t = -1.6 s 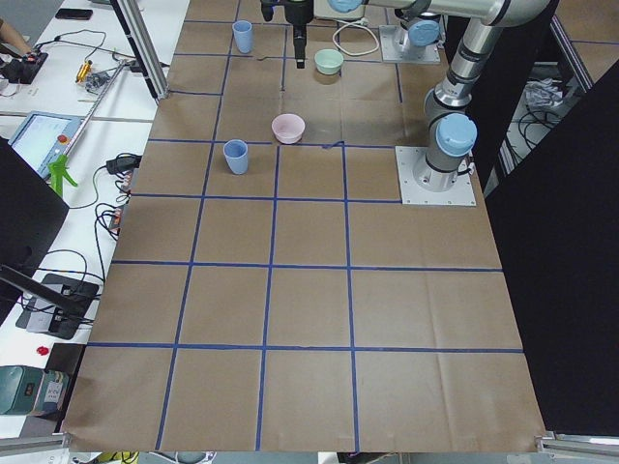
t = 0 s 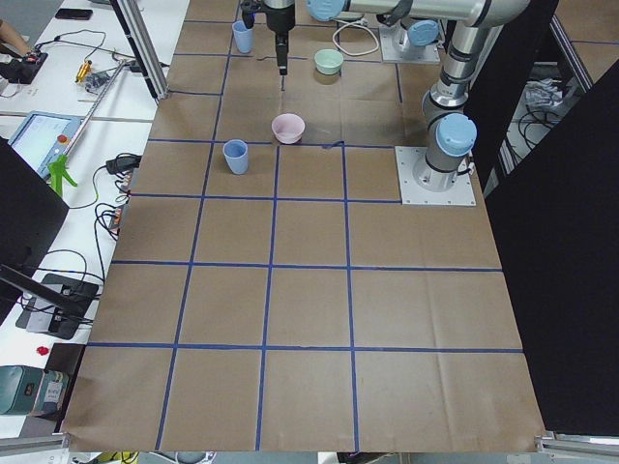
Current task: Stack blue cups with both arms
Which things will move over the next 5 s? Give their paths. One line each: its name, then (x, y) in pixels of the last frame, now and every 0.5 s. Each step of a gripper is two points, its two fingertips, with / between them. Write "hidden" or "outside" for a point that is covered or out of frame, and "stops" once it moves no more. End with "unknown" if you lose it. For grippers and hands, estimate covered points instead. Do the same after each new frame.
blue cup: (236, 157) (236, 157) (236, 157) (235, 152) (234, 143) (232, 134) (240, 106) (247, 87) (249, 85) stops
blue cup: (243, 36) hidden (243, 36) (243, 36) (243, 36) (243, 36) hidden hidden hidden hidden (242, 14)
right gripper: (283, 75)/(281, 71) (239, 105)/(233, 99) (236, 136)/(232, 129) (235, 143)/(232, 137) (234, 133)/(232, 129) (233, 124)/(232, 120) (240, 96)/(239, 93) (247, 75)/(247, 72) (253, 68)/(252, 63) (259, 60)/(257, 55) (279, 62)/(278, 57)

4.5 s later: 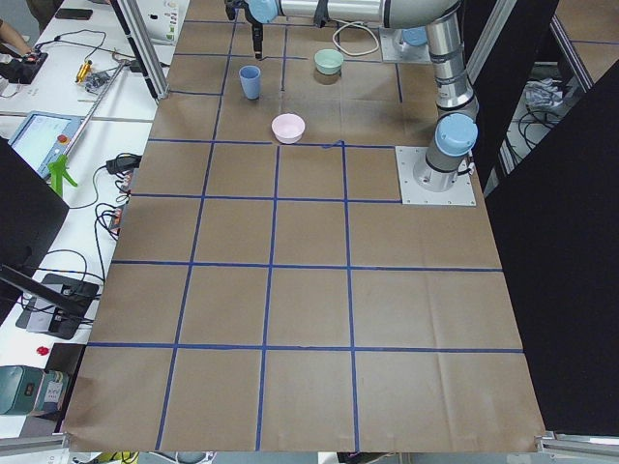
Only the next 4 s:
blue cup: hidden (242, 14) (242, 27) (244, 48) (245, 58) (248, 67) stops
right gripper: (259, 60)/(257, 55) (279, 62)/(278, 57) (291, 65)/(291, 60) (300, 68)/(300, 63) stops
left gripper: outside outside outside (247, 40)/(245, 37) (248, 46)/(245, 42) (250, 54)/(245, 49) (251, 58)/(246, 52) outside outside

